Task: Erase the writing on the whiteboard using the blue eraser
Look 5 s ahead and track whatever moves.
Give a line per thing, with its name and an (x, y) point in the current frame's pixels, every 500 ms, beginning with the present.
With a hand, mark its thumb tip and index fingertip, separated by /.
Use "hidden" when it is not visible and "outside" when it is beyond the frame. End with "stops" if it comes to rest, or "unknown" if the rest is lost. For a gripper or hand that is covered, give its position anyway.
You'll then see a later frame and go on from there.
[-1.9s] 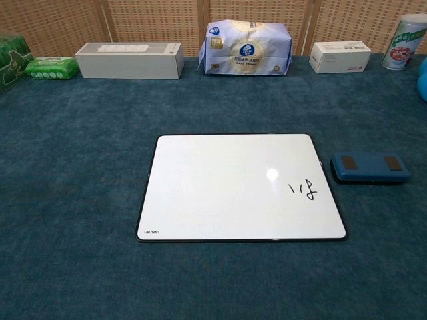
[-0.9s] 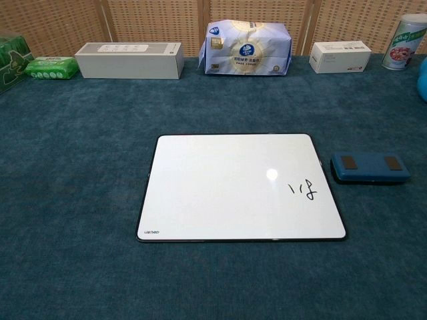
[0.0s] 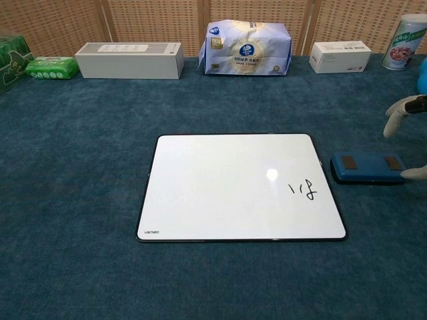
blue eraser: (370, 168) (370, 168) (370, 168) (370, 168) (370, 168) (369, 167) (360, 160) (333, 173) (295, 193) (282, 185) (280, 190)
silver robot hand: (402, 175)/(387, 135) (382, 180)/(370, 145) (382, 183)/(367, 143) (383, 183)/(369, 147) (384, 184)/(371, 150) (384, 183)/(373, 151) (376, 176)/(365, 144) (352, 190)/(337, 154) (314, 209)/(299, 173) (301, 201)/(287, 165) (299, 206)/(285, 170)

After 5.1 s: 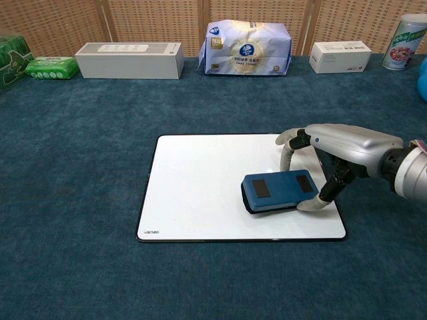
blue eraser: (280, 191) (282, 195) (282, 183) (284, 171) (299, 177) (310, 179) (297, 177) (308, 187) (299, 177) (301, 180) (306, 188)
silver robot hand: (298, 207)/(284, 171) (300, 210)/(286, 175) (300, 197)/(285, 163) (301, 183)/(287, 151) (315, 190)/(302, 158) (327, 193)/(313, 159) (313, 190)/(300, 158) (325, 202)/(311, 167) (316, 189)/(302, 157) (317, 194)/(304, 161) (322, 203)/(309, 167)

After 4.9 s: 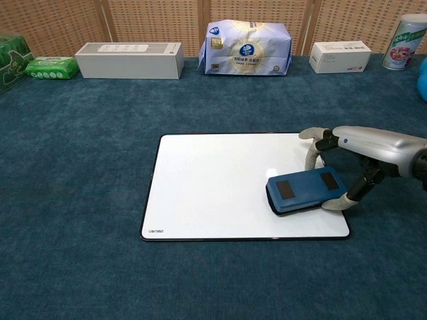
blue eraser: (306, 191) (303, 177) (307, 182) (304, 173) (306, 177) (317, 188) (310, 171) (306, 170) (305, 191) (324, 203) (328, 191)
silver robot hand: (323, 206)/(310, 170) (319, 191)/(306, 157) (323, 197)/(311, 163) (320, 189)/(308, 153) (321, 192)/(310, 159) (333, 203)/(321, 167) (326, 186)/(314, 152) (321, 185)/(310, 152) (320, 206)/(308, 172) (340, 219)/(326, 182) (342, 207)/(330, 172)

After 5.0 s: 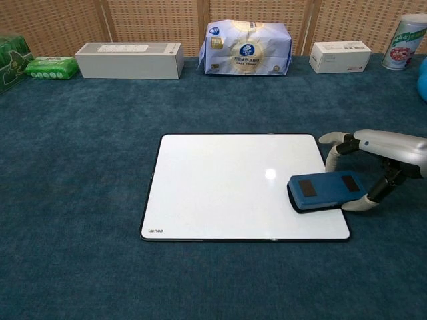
blue eraser: (328, 191) (316, 189) (302, 197) (297, 188) (294, 173) (296, 175) (313, 167) (305, 165) (290, 167) (292, 171) (322, 177)
black-framed whiteboard: (244, 187) (240, 185) (240, 185) (237, 182) (237, 181) (237, 181) (237, 181) (237, 181) (237, 181) (238, 181) (243, 184)
silver robot hand: (342, 207)/(330, 172) (332, 204)/(317, 169) (319, 212)/(304, 177) (313, 202)/(300, 168) (310, 186)/(296, 155) (312, 189)/(300, 157) (329, 182)/(315, 147) (321, 179)/(307, 145) (306, 180)/(293, 148) (307, 184)/(295, 152) (338, 192)/(325, 158)

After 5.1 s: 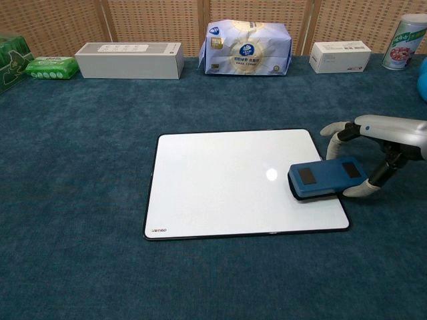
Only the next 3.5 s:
blue eraser: (328, 178) (314, 160) (320, 177) (363, 162) (390, 160) (390, 169) stops
silver robot hand: (344, 193)/(331, 159) (330, 175)/(318, 141) (336, 192)/(324, 159) (380, 178)/(366, 143) (406, 176)/(393, 141) (410, 176)/(387, 127) (416, 148)/(398, 88) outside

